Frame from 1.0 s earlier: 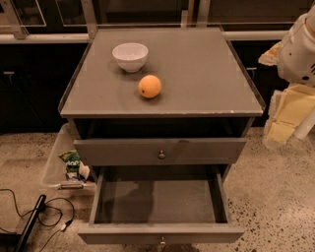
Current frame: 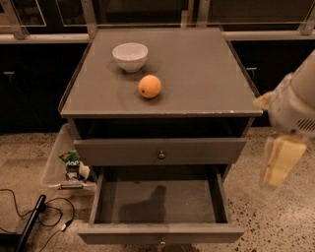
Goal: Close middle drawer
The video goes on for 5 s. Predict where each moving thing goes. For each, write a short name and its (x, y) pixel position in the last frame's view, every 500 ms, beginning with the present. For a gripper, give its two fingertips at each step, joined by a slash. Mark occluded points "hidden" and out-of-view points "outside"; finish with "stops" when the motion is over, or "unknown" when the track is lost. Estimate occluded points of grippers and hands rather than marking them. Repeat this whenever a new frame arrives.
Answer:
robot gripper: (254, 102)/(268, 188) (247, 141)/(263, 227) (245, 160)/(262, 248) (234, 180)/(244, 250) (221, 203)/(225, 236) (216, 216)/(216, 222) (219, 217)/(219, 221) (216, 219)/(216, 223) (209, 224)/(210, 229) (205, 230)/(206, 235) (205, 235)/(206, 240)

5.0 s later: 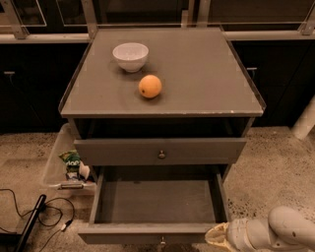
gray wooden drawer: (161, 206) (161, 206) (161, 206) (161, 206) (161, 206) (161, 201) (160, 191) (160, 185) (160, 182) (160, 179) (160, 178)
robot gripper: (205, 235)/(206, 240) (202, 240)/(202, 244) (196, 242)/(193, 246) (196, 242)/(193, 246) (196, 243)/(193, 246) (197, 231)/(203, 250) (201, 213)/(205, 250) (198, 208)/(198, 226) (197, 201)/(197, 204) stops

